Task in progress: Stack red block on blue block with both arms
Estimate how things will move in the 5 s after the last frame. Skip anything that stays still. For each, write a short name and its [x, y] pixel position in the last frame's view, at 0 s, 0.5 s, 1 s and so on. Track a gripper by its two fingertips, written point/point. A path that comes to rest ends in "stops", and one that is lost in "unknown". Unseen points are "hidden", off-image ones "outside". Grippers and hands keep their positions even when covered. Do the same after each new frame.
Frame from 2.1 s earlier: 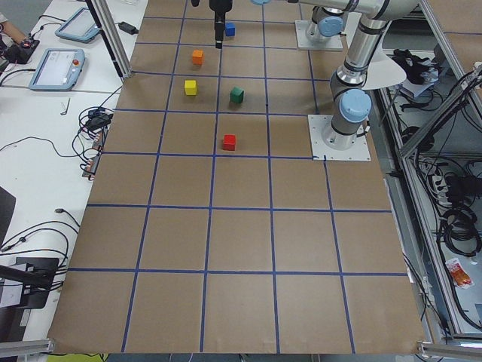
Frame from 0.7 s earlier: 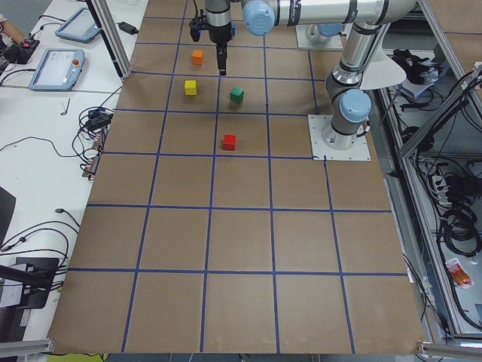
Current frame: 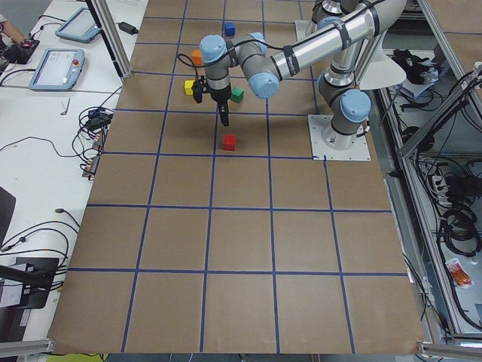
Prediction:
red block: [229, 143] [229, 143] [229, 143] [228, 138] [225, 109] [222, 80] [221, 61] [223, 66] [224, 69] stops
robot's left gripper: [226, 126]/[225, 109] [229, 147]/[230, 131] [228, 151]/[230, 136] [229, 149]/[230, 139] [227, 133]/[228, 124] [221, 91]/[221, 83] [222, 62]/[223, 55] [222, 69]/[223, 62] [225, 76]/[226, 69] [221, 74]/[223, 62] [212, 69]/[216, 56]

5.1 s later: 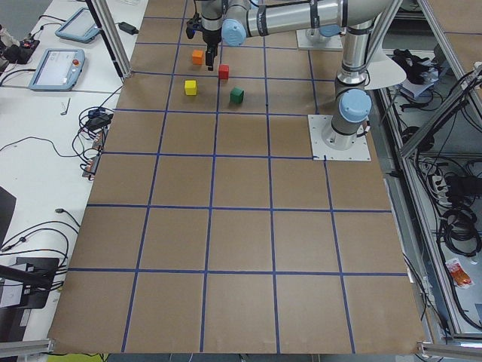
red block: [224, 72] [224, 72] [224, 72] [224, 72] [224, 72] [224, 72] [224, 72] [224, 72] [224, 72] [222, 68] [219, 62]
robot's left gripper: [212, 70]/[216, 56] [225, 60]/[229, 46] [228, 55]/[230, 40] stops
robot's right gripper: outside [232, 5]/outside [226, 23]/[227, 13] [222, 45]/[223, 34] [221, 58]/[222, 47] [221, 64]/[221, 53] [222, 68]/[223, 58] [225, 73]/[226, 63] [227, 76]/[227, 66] [226, 76]/[227, 69] [222, 66]/[223, 59]

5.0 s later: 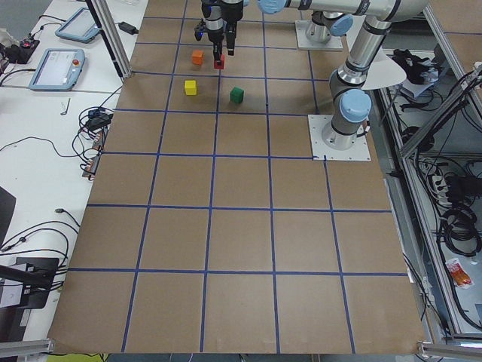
red block: [219, 62] [217, 31] [220, 12] hidden hidden hidden [229, 20] stops
robot's right gripper: [222, 66]/[223, 59] [219, 34]/[221, 28] [224, 11]/[225, 6] [226, 7]/[226, 2] [227, 12]/[226, 7] [228, 17]/[227, 11] [232, 22]/[230, 17] [233, 24]/[232, 19] [234, 25]/[232, 19] [234, 19]/[232, 9] outside

